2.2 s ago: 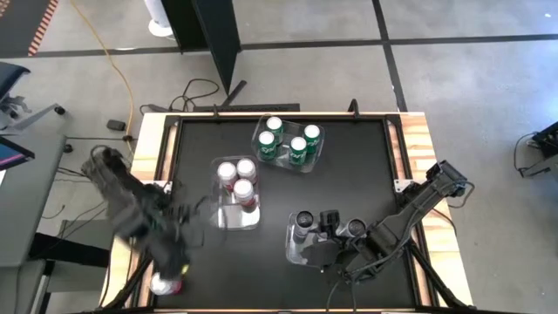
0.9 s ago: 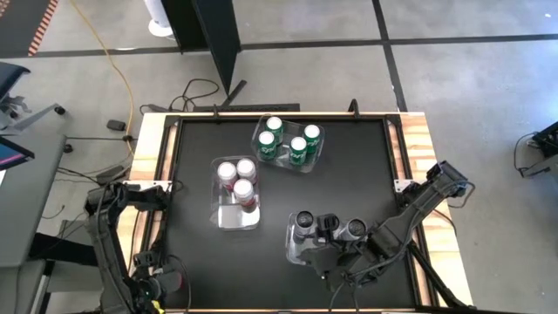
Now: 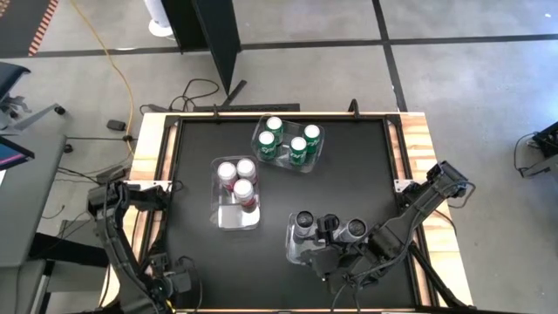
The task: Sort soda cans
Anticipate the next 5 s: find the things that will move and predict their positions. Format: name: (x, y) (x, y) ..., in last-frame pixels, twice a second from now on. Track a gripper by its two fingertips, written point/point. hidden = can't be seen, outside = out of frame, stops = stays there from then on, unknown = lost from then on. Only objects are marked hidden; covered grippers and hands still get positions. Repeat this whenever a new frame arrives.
red soda can: (167, 283) hidden hidden hidden hidden hidden hidden (226, 194) stops
left gripper: (157, 279)/(179, 284) (173, 265)/(194, 271) (202, 234)/(221, 242) (220, 205)/(239, 215) (220, 199)/(240, 206) (218, 196)/(238, 202) (216, 196)/(236, 199) (216, 195)/(236, 198) (216, 195)/(237, 198) (213, 194)/(238, 198) (211, 185)/(236, 196)
right gripper: (316, 235)/(341, 242) (316, 235)/(341, 242) (314, 238)/(341, 244) (310, 248)/(340, 251) (314, 252)/(340, 257) (316, 254)/(340, 260) (315, 252)/(340, 259) (314, 250)/(339, 257) (314, 250)/(339, 257) (313, 249)/(339, 256) (311, 243)/(338, 249)

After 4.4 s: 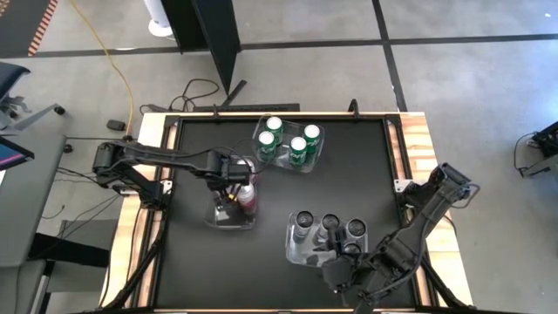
left gripper: (214, 195)/(238, 199) (211, 187)/(237, 196) (209, 181)/(234, 195) (210, 183)/(229, 197) (211, 186)/(224, 199) (216, 194)/(224, 203) (211, 197)/(225, 212) (200, 194)/(224, 221) (198, 194)/(224, 223) (200, 195)/(228, 226) (203, 196)/(232, 229)
right gripper: (314, 250)/(339, 257) (311, 245)/(338, 250) (308, 233)/(334, 238) (299, 201)/(316, 206) (291, 169)/(299, 175) (284, 164)/(287, 169) (279, 165)/(283, 170) (277, 159)/(281, 163) (297, 155)/(301, 159) (307, 152)/(310, 156) (312, 149)/(315, 153)

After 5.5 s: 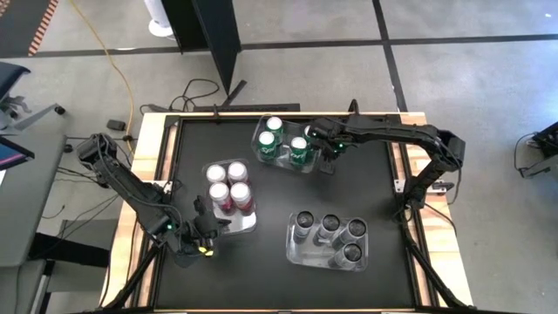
red soda can: (221, 198) (221, 198) (221, 198) (223, 197) (226, 194) (228, 191) (228, 190) (228, 189) (226, 186) (224, 179) (221, 170)
red soda can: (218, 180) (218, 180) (218, 180) (220, 178) (224, 175) (227, 173) (227, 172) (227, 171) (225, 167) (221, 162) (219, 154)
red soda can: (238, 176) (238, 176) (238, 176) (240, 176) (244, 174) (247, 173) (247, 173) (248, 172) (245, 167) (241, 159) (239, 150)
red soda can: (242, 199) (242, 199) (242, 199) (243, 198) (246, 197) (247, 196) (247, 195) (247, 194) (245, 189) (243, 181) (241, 171)
clear plastic bin: (229, 197) (229, 197) (229, 197) (231, 196) (234, 195) (235, 193) (235, 192) (235, 190) (234, 186) (231, 179) (229, 170)
left gripper: (200, 196)/(231, 222) (205, 202)/(214, 209) (213, 212)/(218, 214) (219, 218)/(223, 219) (219, 216)/(224, 218) (219, 215)/(223, 217) (217, 215)/(222, 217) (216, 215)/(220, 217) (215, 210)/(219, 212) (215, 204)/(219, 205) (213, 196)/(218, 198)
right gripper: (311, 147)/(315, 152) (308, 155)/(312, 159) (304, 162)/(308, 166) (300, 168)/(304, 172) (297, 173)/(300, 177) (286, 184)/(290, 188) (266, 204)/(268, 208) (245, 224)/(247, 228) (239, 220)/(240, 224) (238, 210)/(240, 215) (237, 200)/(239, 205)

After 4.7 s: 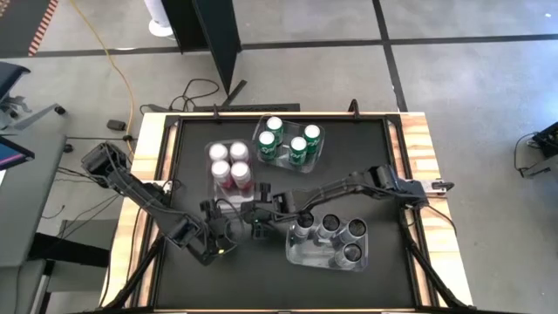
red soda can: (222, 175) (221, 167) (219, 156) (218, 150) stops
red soda can: (220, 159) (218, 150) (216, 140) (215, 134) stops
red soda can: (240, 156) (238, 147) (235, 137) (234, 131) stops
red soda can: (242, 177) (240, 167) (237, 155) (237, 149) stops
clear plastic bin: (230, 175) (228, 166) (227, 156) (226, 150) stops
left gripper: (214, 201)/(219, 202) (213, 194)/(217, 195) (212, 198)/(217, 201) (204, 194)/(210, 195) (199, 185)/(204, 187) (197, 178)/(203, 180) (197, 174)/(203, 175) (199, 174)/(205, 176) (204, 177)/(210, 178) (219, 165)/(225, 167) (236, 151)/(242, 152)
right gripper: (237, 207)/(239, 211) (237, 196)/(239, 201) (237, 184)/(239, 188) (239, 179)/(241, 183) (241, 179)/(242, 183) (247, 175)/(248, 180) (260, 162)/(262, 167) (280, 156)/(283, 160) (312, 143)/(315, 147) (323, 136)/(326, 140) (328, 132)/(332, 135)

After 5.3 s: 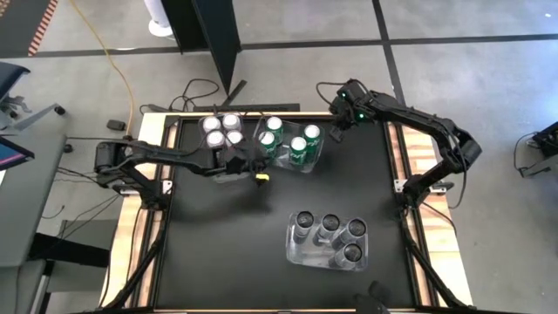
red soda can: (218, 146) (218, 146) (218, 146) (218, 146) (215, 146) (212, 146) (210, 146) stops
red soda can: (236, 145) (236, 145) (236, 145) (236, 145) (234, 146) (231, 146) (228, 147) (225, 147) stops
clear plastic bin: (225, 147) (225, 147) (225, 147) (225, 147) (223, 147) (220, 147) (217, 147) (214, 147) stops
clear plastic bin: (288, 144) (288, 144) (287, 144) (285, 147) (281, 149) (276, 150) (271, 151) (268, 151) stops
green soda can: (267, 146) (267, 146) (266, 146) (263, 145) (259, 144) (256, 142) (253, 141) (251, 140) stops
green soda can: (298, 151) (298, 151) (298, 151) (293, 155) (287, 159) (280, 161) (274, 162) (269, 163) (267, 163) stops
green soda can: (311, 139) (311, 139) (311, 139) (308, 145) (303, 150) (298, 154) (293, 159) (287, 161) stops
left gripper: (247, 142)/(252, 143) (251, 141)/(256, 143) (251, 141)/(256, 143) (251, 142)/(256, 144) (247, 142)/(252, 144) (245, 146)/(250, 148) (243, 150)/(248, 151) (250, 160)/(255, 161) (254, 164)/(259, 166) (251, 163)/(256, 164) (249, 162)/(254, 163)
right gripper: (331, 129)/(336, 133) (325, 130)/(330, 133) (317, 132)/(321, 136) (314, 136)/(318, 140) (310, 141)/(313, 146) (305, 145)/(308, 150) (300, 149)/(303, 154) (296, 151)/(299, 156) stops

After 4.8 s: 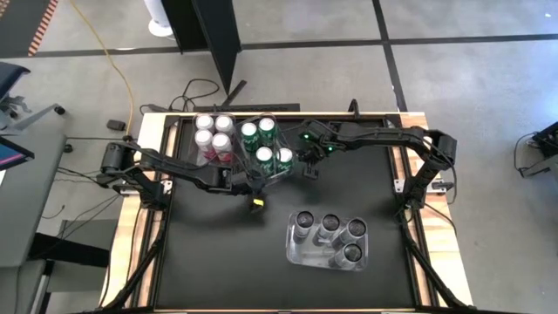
green soda can: (265, 161) (264, 161) (257, 160) (257, 161) (257, 161) (256, 161) (251, 159) stops
green soda can: (284, 162) (282, 163) (274, 166) (274, 167) (275, 167) (273, 166) (267, 166) stops
left gripper: (250, 162)/(255, 163) (247, 162)/(252, 163) (245, 160)/(250, 161) (242, 157)/(247, 158) (237, 150)/(242, 151) (232, 145)/(237, 146) (231, 143)/(236, 144) (231, 143)/(236, 144) (230, 146)/(237, 147) (235, 166)/(262, 201) (250, 192)/(264, 241)
right gripper: (293, 154)/(296, 158) (292, 154)/(295, 159) (286, 161)/(289, 165) (284, 162)/(286, 166) (285, 159)/(287, 163) (281, 160)/(284, 164) (276, 160)/(278, 165) (274, 160)/(276, 164) (284, 160)/(287, 165) (309, 168)/(312, 173) (354, 198)/(343, 220)

